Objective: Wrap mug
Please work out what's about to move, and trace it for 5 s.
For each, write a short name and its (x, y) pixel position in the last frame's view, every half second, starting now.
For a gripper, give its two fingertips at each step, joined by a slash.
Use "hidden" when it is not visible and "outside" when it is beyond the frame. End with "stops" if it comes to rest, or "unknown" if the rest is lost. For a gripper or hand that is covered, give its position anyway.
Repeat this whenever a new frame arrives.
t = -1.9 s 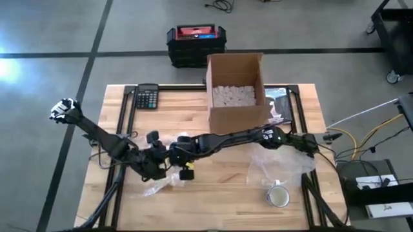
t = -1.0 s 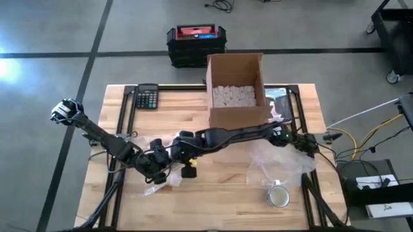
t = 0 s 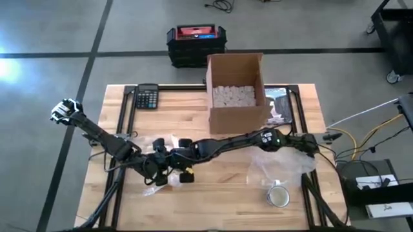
clear bubble wrap sheet: (162, 162) (162, 162) (162, 162) (161, 168) (159, 175) (160, 171) (162, 164) (163, 164) (165, 165) stops
left gripper: (172, 160)/(173, 163) (174, 160)/(174, 163) (174, 160)/(175, 163) (171, 162)/(172, 166) (168, 165)/(169, 168) (168, 164)/(169, 167) (171, 160)/(173, 165) (170, 159)/(172, 166) (167, 159)/(169, 166) (163, 159)/(165, 166) (158, 160)/(161, 166)
right gripper: (172, 161)/(172, 166) (174, 154)/(174, 161) (173, 153)/(173, 161) (174, 158)/(174, 165) (175, 162)/(176, 169) (175, 162)/(176, 168) (175, 161)/(176, 166) (177, 160)/(178, 165) (181, 159)/(182, 164) (187, 159)/(188, 164) (193, 160)/(194, 164)

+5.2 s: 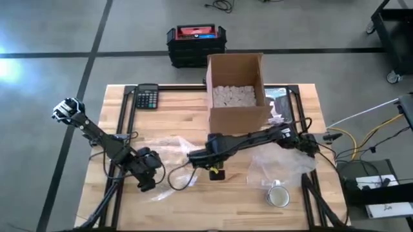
clear bubble wrap sheet: (169, 165) (172, 165) (175, 164) (181, 163) (184, 161) (184, 161) (184, 161) (183, 161) (181, 161) (178, 162) (175, 163)
left gripper: (157, 160)/(159, 166) (161, 162)/(163, 166) (166, 163)/(166, 166) (180, 160)/(180, 162) (190, 157)/(191, 159) (189, 156)/(190, 159) (188, 154)/(189, 158) (189, 154)/(190, 159) (190, 155)/(191, 160) (184, 154)/(185, 161) (177, 154)/(178, 163)

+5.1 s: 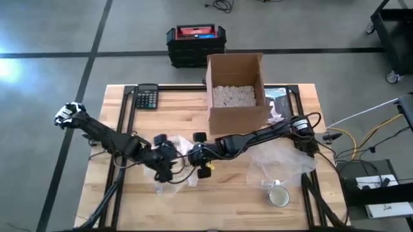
clear bubble wrap sheet: (174, 164) (172, 164) (170, 165) (176, 164) (181, 163) stops
left gripper: (176, 153)/(177, 163) (164, 158)/(166, 166) (153, 162)/(156, 169) (166, 161)/(168, 165) (176, 159)/(177, 161) (179, 159)/(180, 162) (182, 160)/(182, 163) (183, 161)/(183, 163) (184, 161)/(185, 164) (184, 161)/(185, 164) (181, 157)/(182, 168)

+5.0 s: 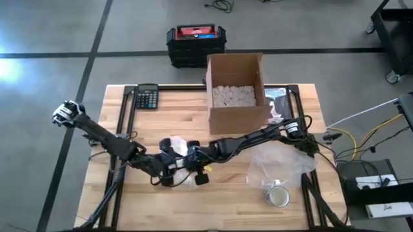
clear bubble wrap sheet: (181, 162) (179, 162) (184, 162) (192, 162) (194, 162) (194, 162) stops
left gripper: (181, 157)/(182, 168) (159, 153)/(162, 164) (177, 160)/(178, 166) (188, 162)/(188, 165) (189, 161)/(189, 165) (190, 161)/(191, 164) (191, 161)/(192, 164) (186, 158)/(188, 163) (180, 153)/(183, 161) (190, 155)/(191, 161) (193, 158)/(194, 163)
right gripper: (185, 163)/(186, 167) (185, 163)/(186, 167) (186, 163)/(188, 167) (191, 160)/(193, 166) (193, 158)/(194, 166) (191, 160)/(192, 166) stops

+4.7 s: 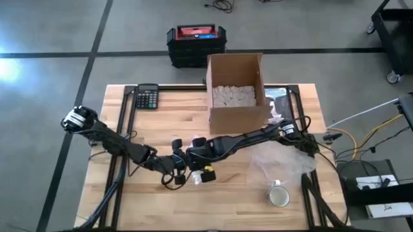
clear bubble wrap sheet: (197, 160) (197, 161) (199, 162) (199, 162) (200, 165) stops

